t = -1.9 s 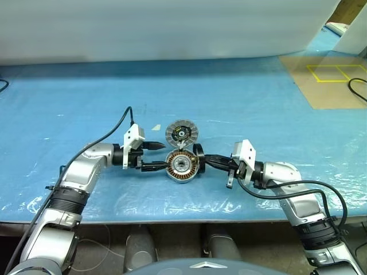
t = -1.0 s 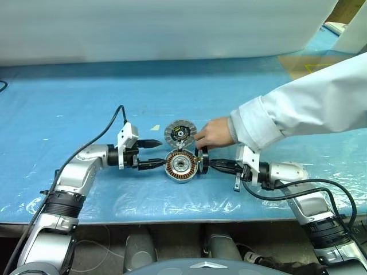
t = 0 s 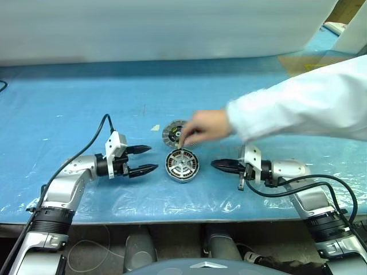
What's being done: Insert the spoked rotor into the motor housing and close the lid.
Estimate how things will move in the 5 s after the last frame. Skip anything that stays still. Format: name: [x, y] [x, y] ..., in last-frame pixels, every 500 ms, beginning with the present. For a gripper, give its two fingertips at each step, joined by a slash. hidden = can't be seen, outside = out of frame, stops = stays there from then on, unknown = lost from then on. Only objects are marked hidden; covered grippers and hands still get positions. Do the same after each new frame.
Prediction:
round silver motor lid: [178, 134] [178, 134] [178, 134] [178, 134] [178, 134] [178, 134] [179, 134] [179, 134] [179, 134] [183, 134] [188, 144]
left gripper: [152, 148]/[158, 166] [155, 147]/[162, 165] [161, 157]/[163, 162] [174, 158]/[175, 161] [177, 158]/[178, 160] [170, 155]/[171, 158] [160, 152]/[161, 154] [156, 133]/[157, 135] [166, 125]/[167, 127] [180, 121]/[181, 123] [187, 139]/[187, 141]
right gripper: [211, 163]/[211, 164] [210, 161]/[210, 163] [209, 160]/[209, 161] [208, 159]/[208, 161] [207, 159]/[207, 160] [205, 158]/[205, 160] [203, 160]/[203, 162] [202, 167]/[202, 168] [203, 166]/[203, 168] [202, 166]/[202, 168] [206, 170]/[206, 172]

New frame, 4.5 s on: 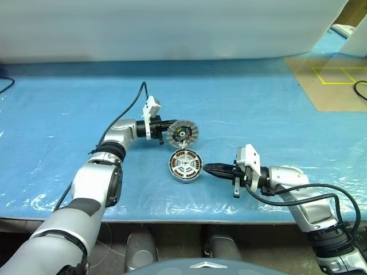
round motor housing: [186, 166] [186, 166] [186, 166] [185, 166] [183, 167] [181, 167] [178, 167] [177, 165] stops
round silver motor lid: [183, 134] [188, 144] [189, 155] [189, 162] [187, 162] [185, 162] [182, 162] [180, 160] [178, 161] stops
left gripper: [180, 121]/[181, 123] [187, 139]/[187, 141] [187, 151]/[187, 153] [184, 158]/[184, 160] [175, 159]/[176, 162] [167, 161]/[168, 163] [161, 161]/[162, 163] [157, 160]/[158, 161] [154, 159]/[155, 161] stops
right gripper: [202, 166]/[202, 168] [206, 170]/[206, 172] [209, 164]/[209, 166] [204, 156]/[203, 160] [196, 154]/[194, 166] [187, 151]/[184, 172] [181, 149]/[176, 172] [178, 148]/[172, 168] [177, 149]/[171, 168] [175, 149]/[169, 167] [174, 148]/[167, 166]

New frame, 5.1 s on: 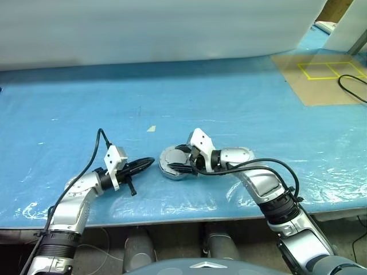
round motor housing: [175, 164] [174, 163] [173, 162] [173, 160] [175, 159] [176, 159] [175, 159] [175, 160] [173, 159] [174, 153] [181, 121]
round silver motor lid: [175, 160] [174, 159] [173, 159] [173, 157] [175, 156] [176, 156] [175, 157] [175, 157] [173, 157] [173, 151] [181, 118]
left gripper: [154, 158]/[155, 160] [155, 158]/[156, 160] [155, 159]/[156, 160] [158, 157]/[159, 158] [162, 154]/[163, 155] [164, 152]/[165, 154] [164, 151]/[165, 153] [163, 151]/[164, 153] [162, 151]/[163, 153] [162, 146]/[163, 147] [163, 133]/[164, 130]
right gripper: [174, 148]/[167, 166] [173, 148]/[166, 165] [172, 147]/[164, 165] [172, 146]/[165, 164] [173, 144]/[166, 163] [178, 142]/[169, 164] [190, 139]/[177, 151] [181, 165]/[176, 161] [183, 161]/[180, 156] [185, 155]/[183, 149] [192, 128]/[192, 119]

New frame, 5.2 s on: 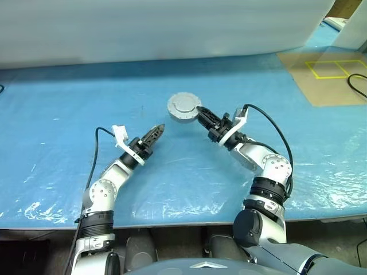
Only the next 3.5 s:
round motor housing: [185, 108] [175, 112] [168, 120] [168, 119] [142, 120] [116, 121] [101, 121] [101, 121]
round silver motor lid: [185, 105] [175, 110] [168, 118] [168, 117] [142, 118] [116, 118] [101, 119] [101, 119]
left gripper: [163, 128]/[165, 124] [166, 122]/[168, 113] [168, 123]/[171, 112] [167, 123]/[170, 112] [143, 123]/[144, 112] [118, 122]/[118, 112] [91, 120]/[96, 109] [62, 116]/[81, 104]
right gripper: [195, 117]/[196, 107] [187, 121]/[188, 111] [181, 127]/[181, 118] [181, 126]/[181, 116] [185, 118]/[186, 107] [188, 111]/[190, 98] [187, 109]/[189, 99] [178, 117]/[177, 113]

